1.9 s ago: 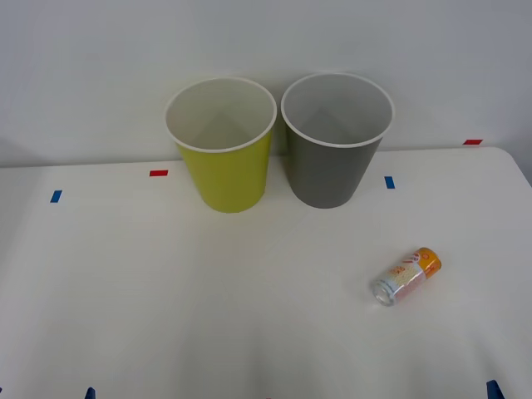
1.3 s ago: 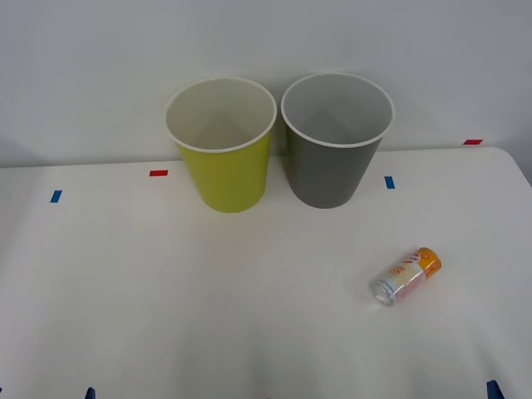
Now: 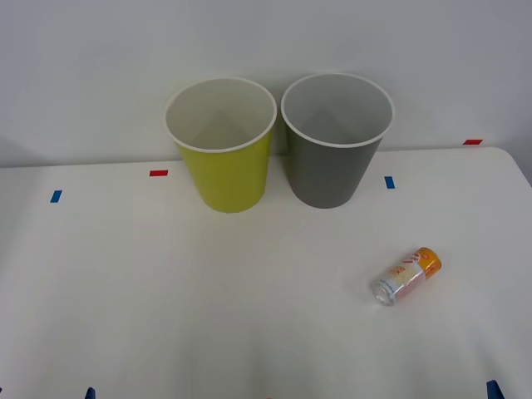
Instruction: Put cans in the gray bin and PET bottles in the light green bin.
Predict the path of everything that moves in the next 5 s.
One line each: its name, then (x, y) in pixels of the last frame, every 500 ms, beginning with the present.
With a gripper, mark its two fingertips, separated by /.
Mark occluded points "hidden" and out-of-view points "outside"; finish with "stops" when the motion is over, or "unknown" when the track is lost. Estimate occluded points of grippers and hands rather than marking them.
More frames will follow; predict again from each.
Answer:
robot's right gripper: (497, 389)/outside (496, 388)/outside (490, 357)/outside (479, 326)/outside (461, 294)/(513, 318) (469, 258)/(511, 294) (471, 247)/(502, 297) (464, 260)/(498, 311) (438, 254)/(466, 307) (417, 242)/(442, 293) (404, 246)/(435, 292)

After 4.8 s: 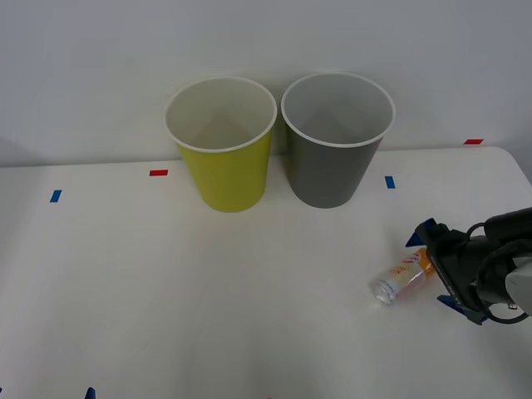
orange and white can: (407, 276) (407, 276) (407, 276) (407, 276) (407, 276) (406, 276) (400, 272) (379, 253) (390, 237) (408, 228) (416, 208)
robot's right gripper: (409, 246)/(439, 294) (396, 247)/(429, 290) (390, 250)/(426, 291) (387, 256)/(424, 296) (386, 253)/(421, 292) (403, 268)/(411, 277) (405, 271)/(406, 272) (376, 245)/(377, 246) (385, 224)/(387, 224) (399, 216)/(401, 216) (407, 194)/(408, 194)

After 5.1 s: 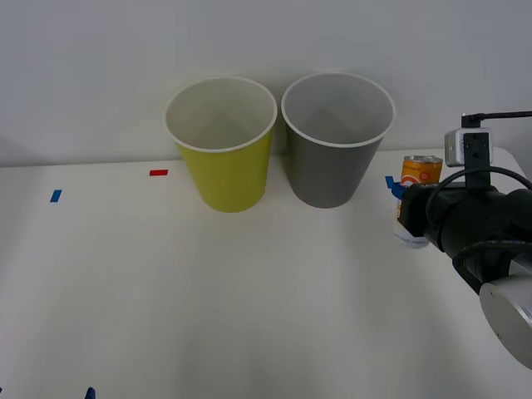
orange and white can: (417, 201) (414, 164) (395, 121) (377, 81) (366, 58) (361, 47) (362, 45) hidden hidden hidden hidden
robot's right gripper: (407, 185)/(409, 185) (406, 147)/(408, 147) (387, 106)/(389, 106) (366, 62)/(367, 62) (357, 40)/(359, 40) (352, 27)/(353, 27) (340, 29)/(365, 25) (319, 32)/(377, 22) (320, 32)/(377, 21) (356, 43)/(422, 31) (394, 67)/(463, 61)

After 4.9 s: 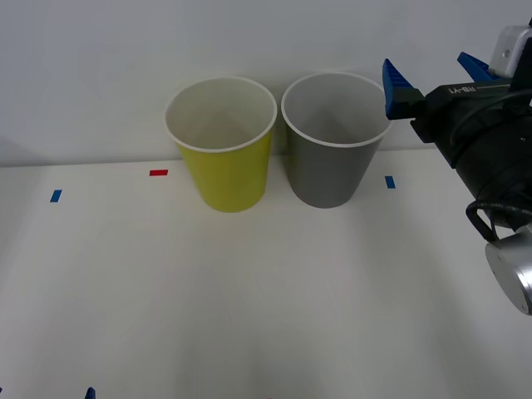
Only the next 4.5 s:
robot's right gripper: (389, 62)/(458, 57) (415, 106)/(486, 99) (432, 139)/(504, 131) (441, 167)/(513, 166) (439, 180)/(510, 177) (449, 228)/(523, 223) (463, 288)/outside (462, 327)/outside (464, 337)/outside (464, 337)/outside

